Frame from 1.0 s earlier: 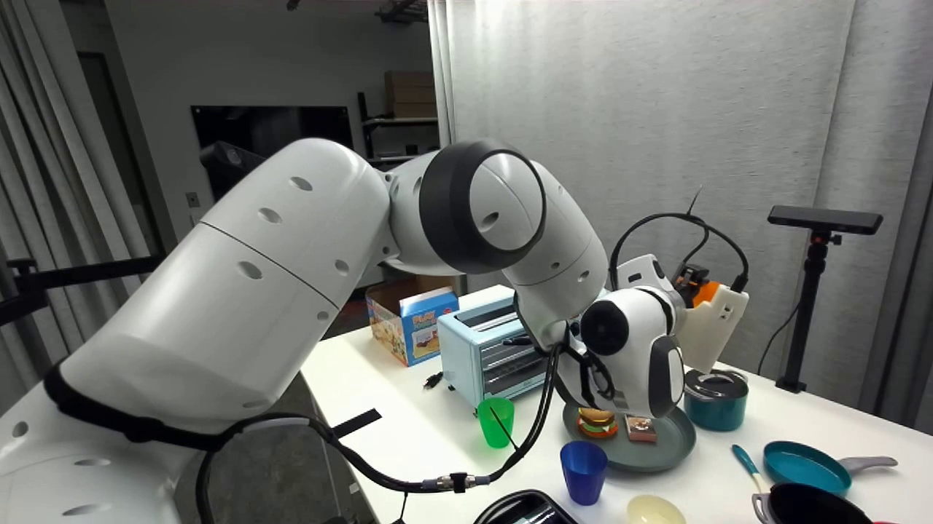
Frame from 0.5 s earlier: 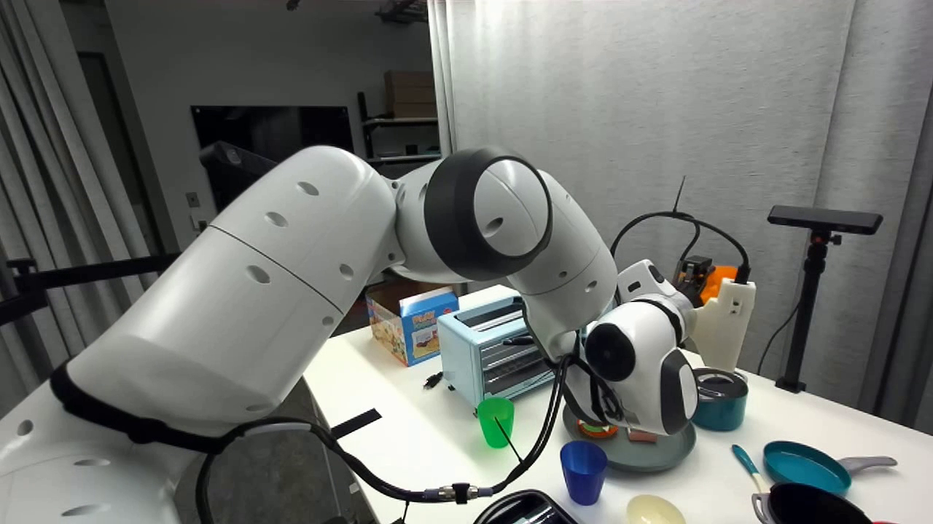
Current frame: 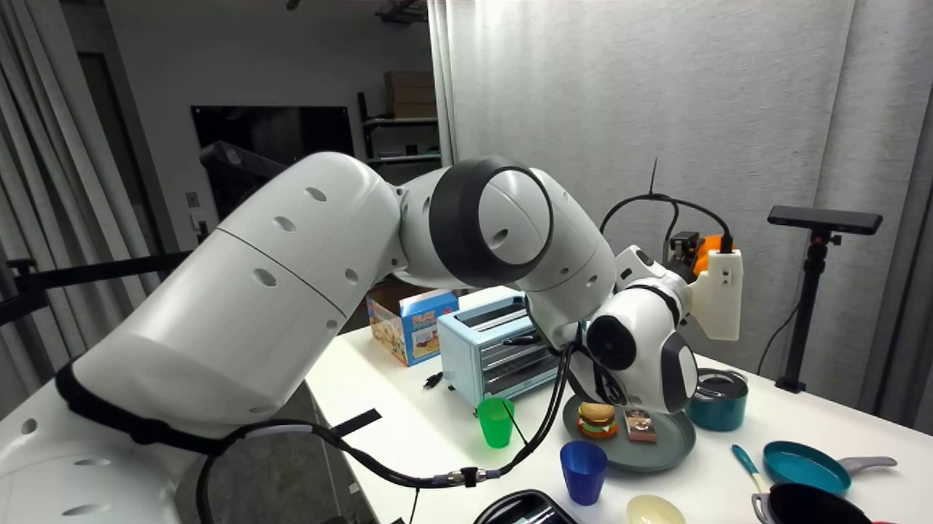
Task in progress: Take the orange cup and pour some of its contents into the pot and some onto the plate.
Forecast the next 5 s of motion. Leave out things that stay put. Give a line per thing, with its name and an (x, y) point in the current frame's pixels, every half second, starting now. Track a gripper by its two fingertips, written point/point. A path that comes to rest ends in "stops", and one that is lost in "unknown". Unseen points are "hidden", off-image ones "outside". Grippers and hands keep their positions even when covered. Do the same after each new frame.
orange cup: (710, 262) (705, 241) (716, 236) (770, 249) (826, 267) (890, 302) (922, 353) (871, 384) (806, 405) (768, 431) (745, 454)
yellow toy fry: hidden hidden (647, 397) (656, 429) (662, 453) stops
gripper: (696, 242)/(695, 276) (685, 223)/(687, 255) (695, 216)/(696, 249) (737, 223)/(735, 258) (814, 242)/(795, 278) (894, 268)/(850, 299) outside/(875, 359) (915, 371)/(846, 370) (829, 399)/(772, 383) (784, 449)/(731, 427) (752, 474)/(703, 451)

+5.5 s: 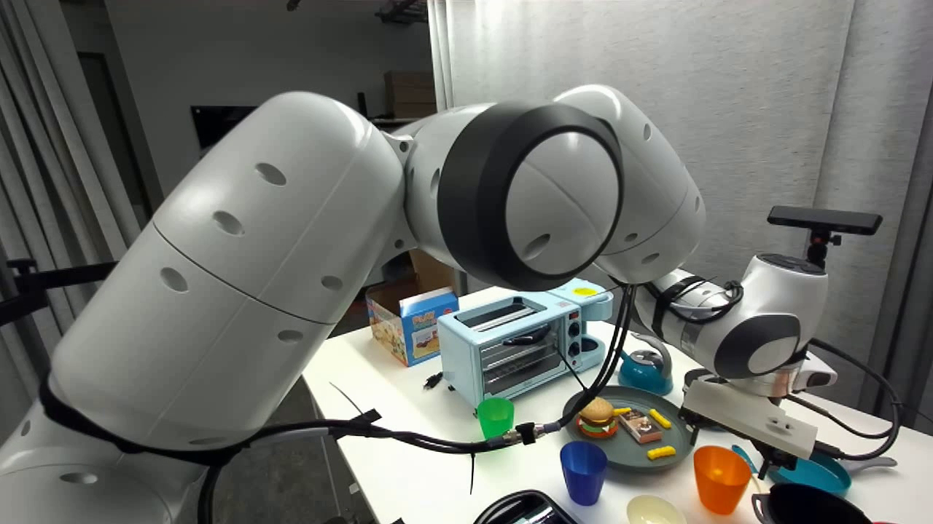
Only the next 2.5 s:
gripper: (760, 475)/(698, 446) (761, 473)/(698, 443) (774, 423)/(708, 401) (741, 373)/(676, 358) (705, 362)/(640, 350) (713, 362)/(644, 352)

